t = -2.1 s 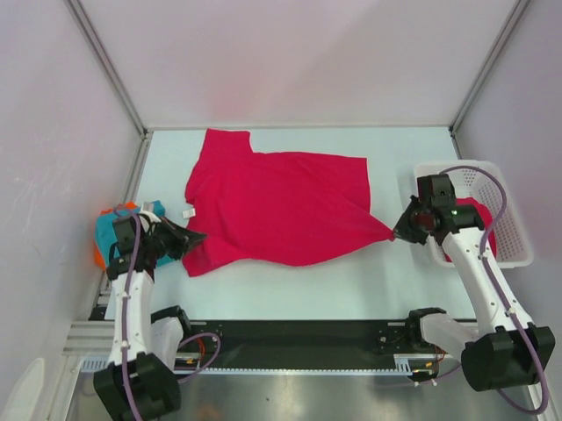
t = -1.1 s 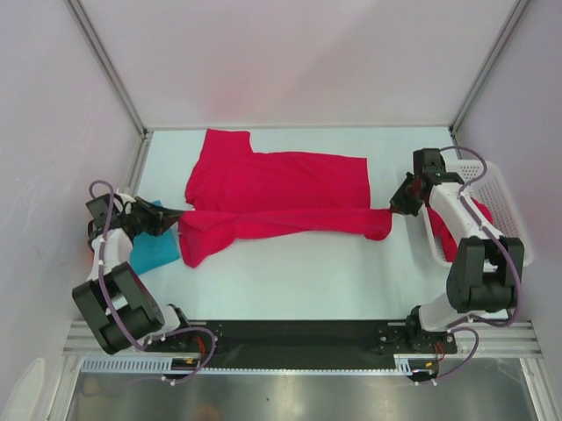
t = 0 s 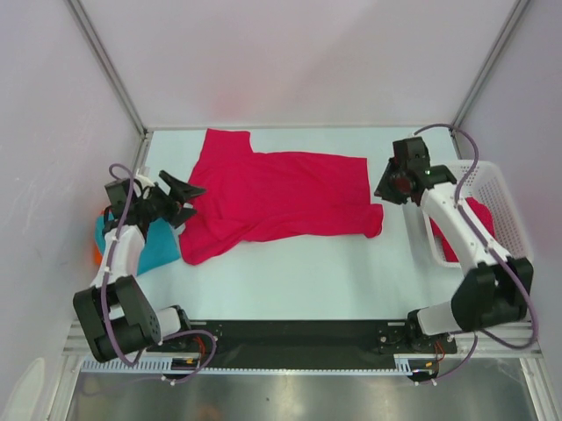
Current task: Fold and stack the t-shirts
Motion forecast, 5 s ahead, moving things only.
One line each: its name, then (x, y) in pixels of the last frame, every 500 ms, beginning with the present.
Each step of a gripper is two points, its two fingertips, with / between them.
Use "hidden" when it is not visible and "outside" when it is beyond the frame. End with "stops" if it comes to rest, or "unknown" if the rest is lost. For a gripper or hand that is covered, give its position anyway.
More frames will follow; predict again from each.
robot's left gripper: (196, 210)/(204, 190) (219, 187)/(227, 171) (229, 187)/(230, 169) (234, 198)/(239, 178) (206, 212)/(224, 197) (185, 240)/(210, 226) (185, 252)/(210, 238) (190, 257)/(216, 245) (194, 261)/(220, 251) (189, 261)/(215, 252) (206, 250)/(206, 250)
robot's right gripper: (376, 194)/(382, 197) (374, 229)/(379, 231) (363, 247)/(369, 249) (350, 248)/(356, 249) (347, 238)/(353, 239) (351, 241)/(356, 243) (355, 235)/(361, 236) (370, 231)/(375, 233) (372, 230)/(377, 232) stops

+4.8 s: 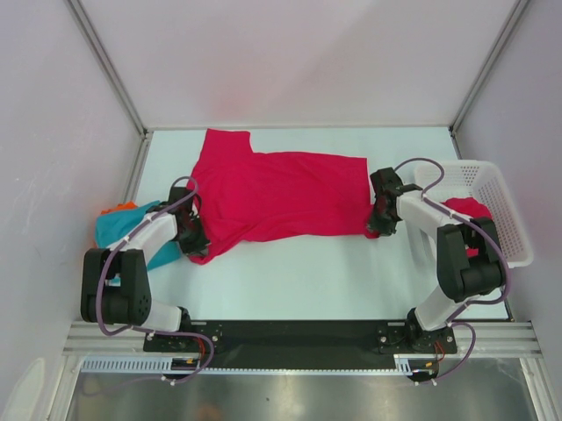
red t-shirt: (273, 196) (273, 195) (273, 195) (273, 195) (273, 195) (273, 195) (277, 194) (286, 195) (290, 198) (293, 201) (295, 204)
robot's left gripper: (207, 254)/(207, 254) (205, 237)/(205, 237) (205, 237)/(205, 237) (204, 237)/(204, 237) (203, 238)/(203, 238) (202, 238)/(202, 238) (201, 238)/(201, 238) (199, 224)/(199, 224) (196, 226)/(196, 226) stops
robot's right gripper: (373, 232)/(379, 234) (374, 235)/(379, 237) (368, 233)/(374, 236) (369, 241)/(376, 243) (367, 235)/(375, 237) (364, 233)/(371, 235) (379, 226)/(379, 226) (399, 224)/(399, 224) (401, 236)/(401, 236) (402, 243)/(402, 243) (401, 250)/(402, 250)

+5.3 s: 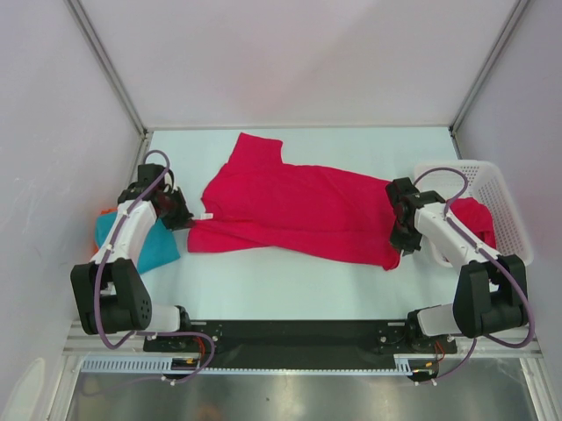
robot's left gripper: (193, 225)/(193, 225) (192, 225)/(192, 225) (175, 194)/(200, 180) (201, 163)/(219, 148) (218, 157)/(233, 141) (236, 153)/(248, 136) (248, 153)/(253, 145) (247, 153)/(252, 146) (244, 144)/(249, 138) stops
robot's right gripper: (402, 253)/(403, 253) (398, 252)/(401, 253) (387, 204)/(391, 205) (391, 184)/(400, 187) (391, 177)/(400, 180) (389, 178)/(398, 181) (390, 185)/(390, 185) (395, 179)/(395, 179) (395, 180)/(403, 183) (395, 187)/(395, 187) (395, 187)/(395, 187)

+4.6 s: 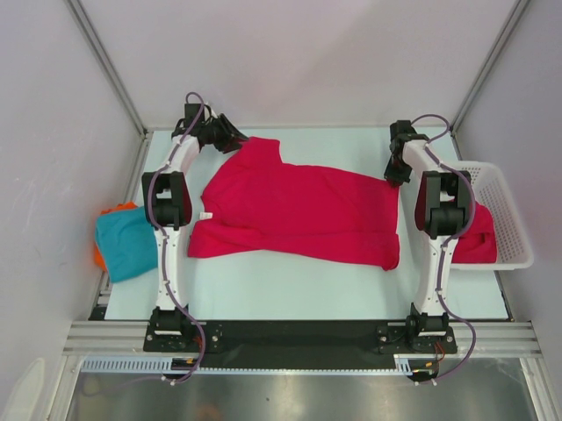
red t-shirt: (296, 208) (296, 208) (296, 208) (296, 207) (295, 207) (296, 221) (297, 228) stops
robot's left gripper: (243, 146)/(249, 140) (242, 146)/(246, 141) (243, 153)/(243, 153) (239, 151)/(239, 151) (230, 143)/(230, 143) (226, 185)/(226, 185) (220, 202)/(220, 202) (219, 219)/(219, 219) (218, 229)/(218, 229) (213, 231)/(213, 231) (206, 234)/(208, 233)
robot's right gripper: (395, 187)/(395, 187) (395, 187)/(395, 187) (397, 182)/(397, 182) (398, 177)/(398, 177) (397, 181)/(397, 181) (399, 206)/(399, 206) (407, 218)/(407, 218) (408, 233)/(408, 233) (404, 244)/(404, 244) stops

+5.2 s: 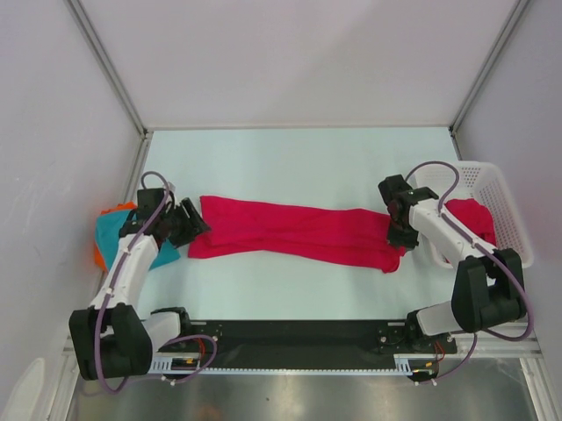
robot's left gripper: (194, 238)/(209, 229) (196, 226)/(213, 214) (205, 220)/(220, 208) (213, 222)/(224, 214) (218, 218)/(218, 218) (206, 222)/(217, 216) (219, 234)/(219, 234) (207, 216)/(207, 216) (205, 243)/(207, 243) (200, 246)/(216, 240) (201, 209)/(217, 202)
robot's right gripper: (399, 248)/(405, 249) (394, 243)/(401, 245) (388, 236)/(395, 237) (386, 235)/(393, 236) (386, 235)/(393, 236) (385, 236)/(392, 237) (385, 236)/(391, 237) (384, 236)/(391, 237) (383, 236)/(389, 238) (382, 235)/(389, 236) (381, 223)/(388, 224)

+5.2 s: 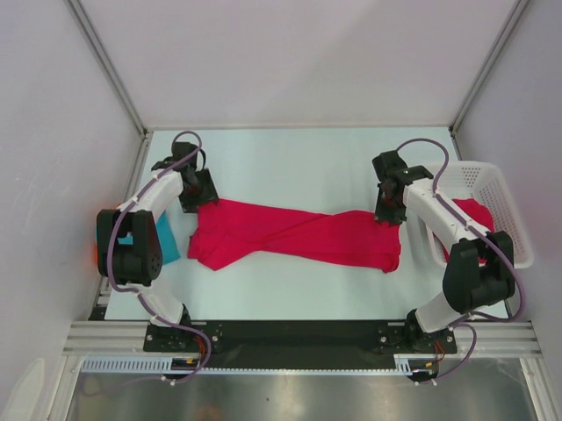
robot's left gripper: (199, 211)/(216, 204) (196, 215)/(212, 208) (206, 220)/(207, 220) (207, 214)/(207, 214) (205, 196)/(205, 196) (203, 196)/(204, 195) (199, 180)/(201, 179) (194, 207)/(198, 206) (195, 218)/(205, 214) (199, 219)/(208, 215) (198, 214)/(207, 209)

